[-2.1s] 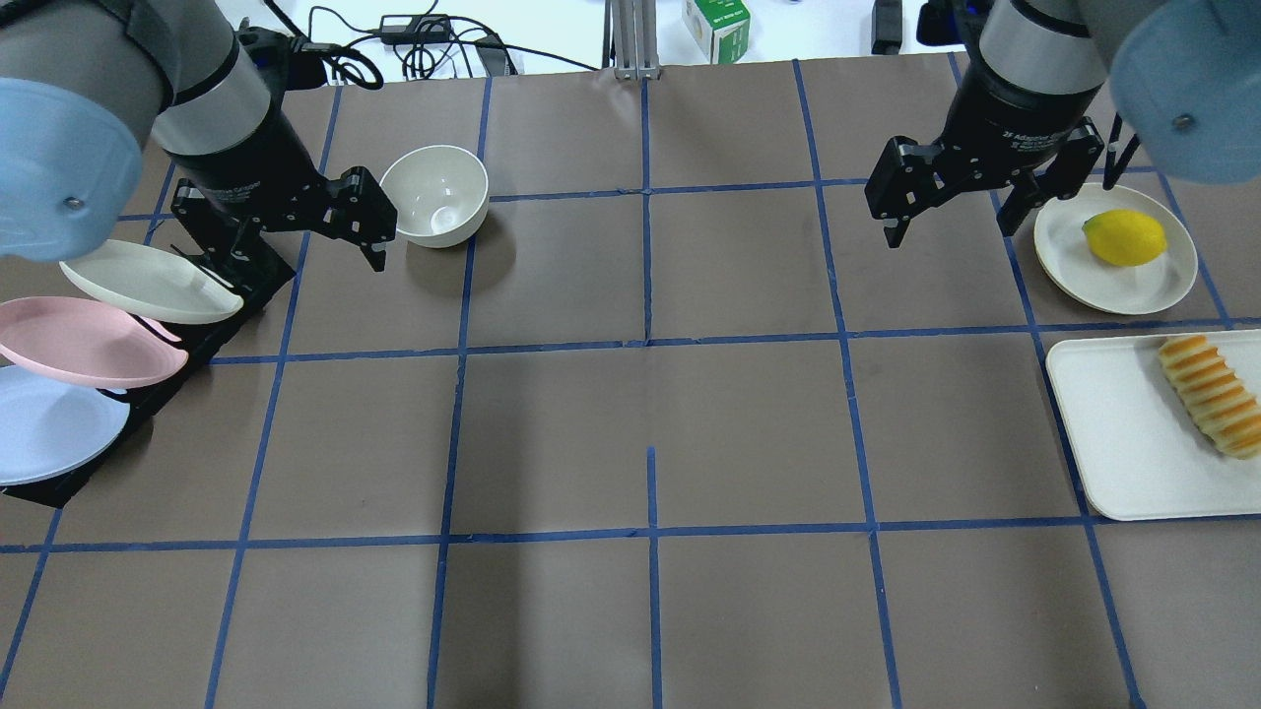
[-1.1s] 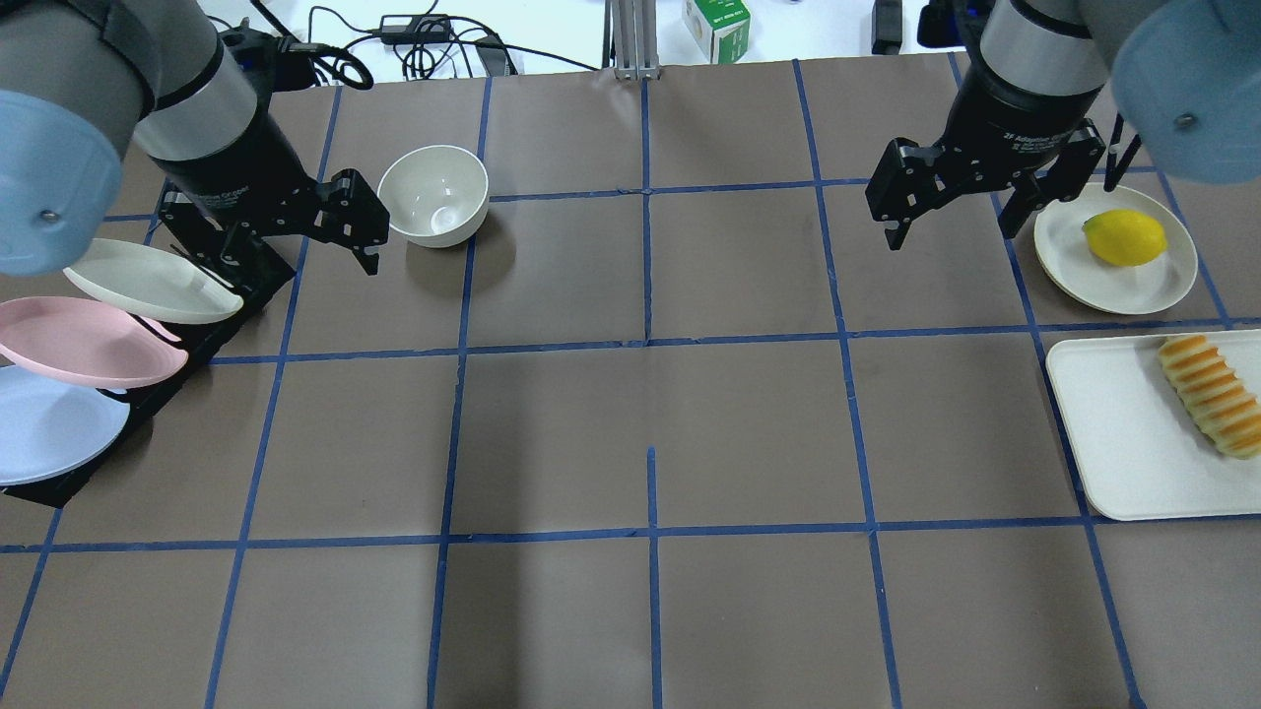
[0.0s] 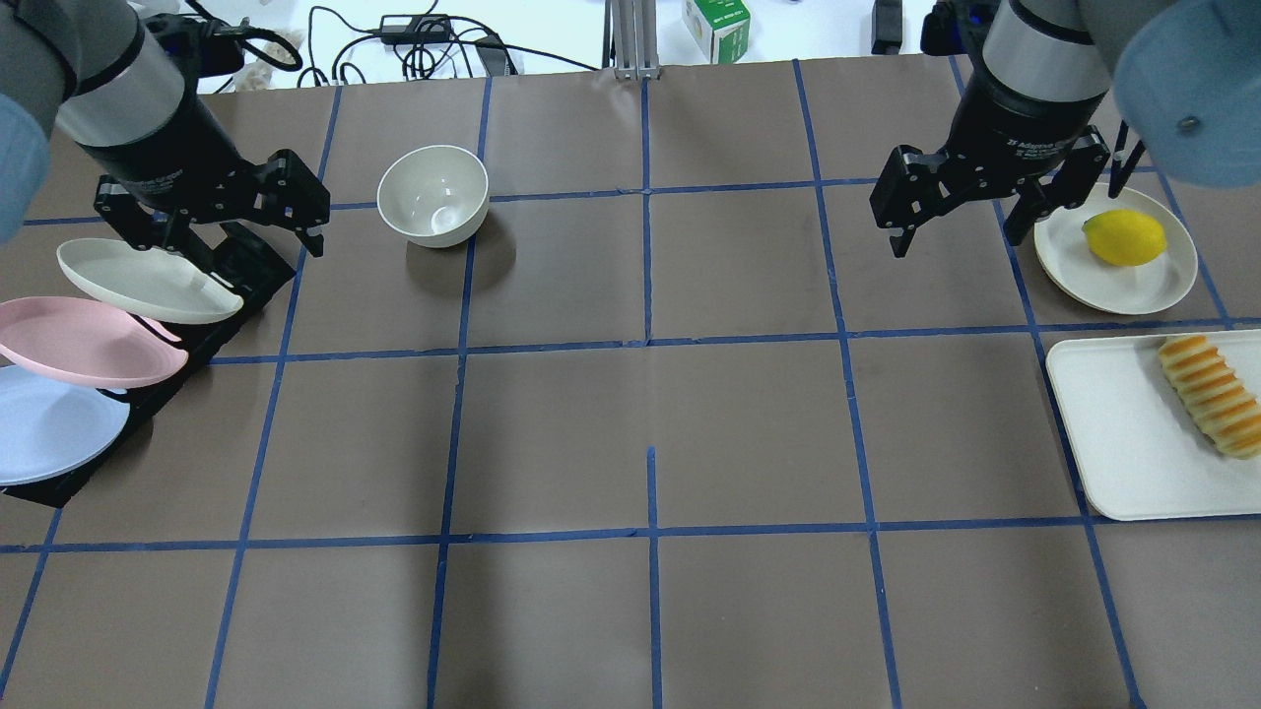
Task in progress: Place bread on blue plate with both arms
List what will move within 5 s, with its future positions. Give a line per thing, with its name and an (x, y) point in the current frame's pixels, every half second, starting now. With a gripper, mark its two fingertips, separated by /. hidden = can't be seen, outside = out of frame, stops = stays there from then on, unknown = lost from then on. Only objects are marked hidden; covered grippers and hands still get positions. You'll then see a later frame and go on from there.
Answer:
robot's left gripper: (212, 268)/(313, 253) (103, 252)/(205, 224) outside outside outside outside outside outside outside outside outside
robot's right gripper: (899, 250)/(1004, 239) (969, 251)/(1077, 239) (1104, 294)/(1201, 284) (1183, 378)/outside (1199, 413)/outside (1201, 409)/outside (1194, 412)/(1258, 388) (1189, 411)/(1249, 389) (1202, 404)/(1231, 394) (1223, 390)/(1233, 387) (1222, 392)/(1230, 389)

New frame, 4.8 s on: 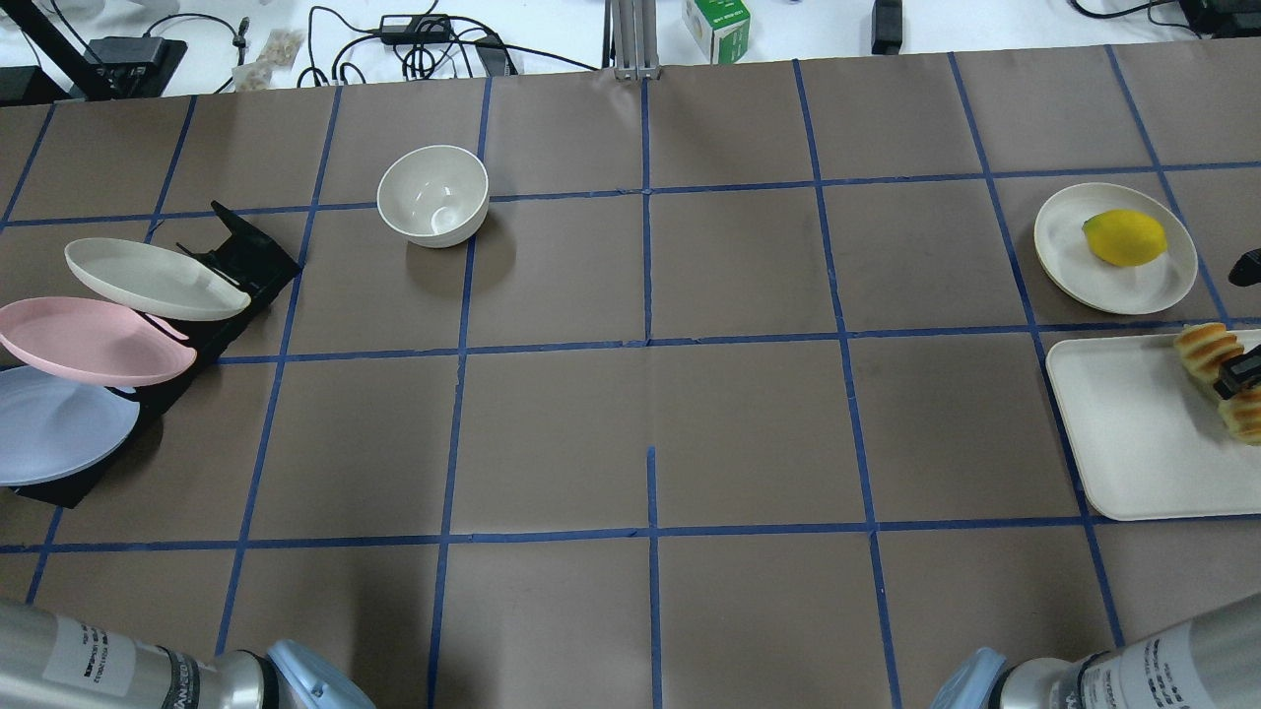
blue plate: (47, 423) (19, 429) (0, 433) hidden hidden hidden hidden (604, 265) (641, 292) (652, 321) (661, 340)
ridged bread loaf: (1229, 384) (1229, 384) (1230, 379) (1208, 359) (1188, 342) (1173, 338) (1158, 334) (1139, 329) (1099, 319) (988, 320) (880, 321)
robot's left gripper: outside outside outside outside outside (53, 198)/(53, 198) (397, 199)/(397, 199) (535, 265)/(535, 265) (588, 304)/(588, 304) (598, 328)/(598, 328) (584, 333)/(610, 321)
robot's right gripper: (1223, 391)/(1231, 388) (1222, 392)/(1230, 390) (1225, 387)/(1234, 385) (1199, 370)/(1208, 368) (1175, 351)/(1186, 350) (1158, 350)/(1169, 348) (1149, 341)/(1160, 339) (1129, 339)/(1140, 338) (1066, 332)/(1078, 332) (973, 333)/(985, 334) (861, 331)/(871, 332)

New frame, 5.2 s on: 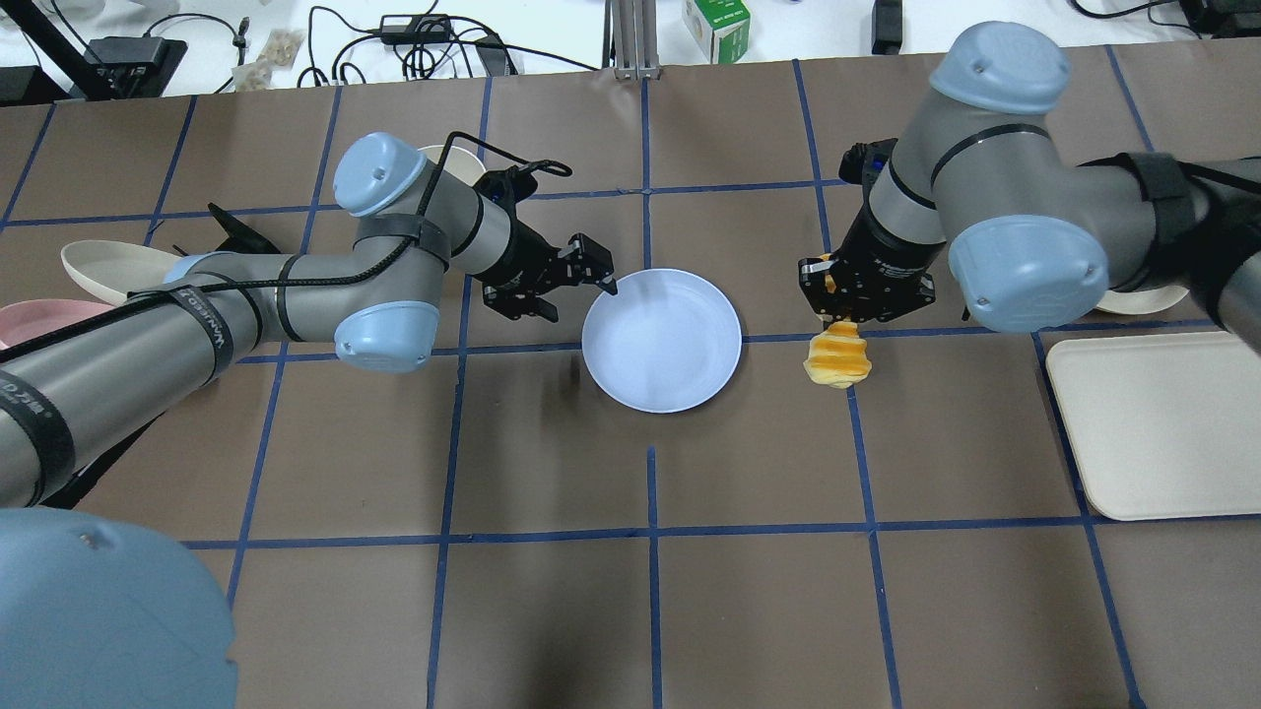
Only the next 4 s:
ridged bread loaf: (833, 321) (739, 319) (691, 325) (683, 339) (675, 342) (666, 344) stops
robot's left gripper: (562, 314)/(610, 291) (470, 245)/(535, 220) (324, 221)/(407, 203) (243, 235)/(343, 224) (238, 245)/(340, 233) (236, 246)/(338, 233) (252, 248)/(353, 234) stops
robot's right gripper: (826, 331)/(836, 332) (732, 325)/(741, 327) (682, 337)/(691, 338) (664, 345)/(701, 351) (646, 322)/(717, 332) (745, 254)/(828, 258) (840, 212)/(943, 205) (835, 216)/(938, 208) (840, 224)/(943, 214)

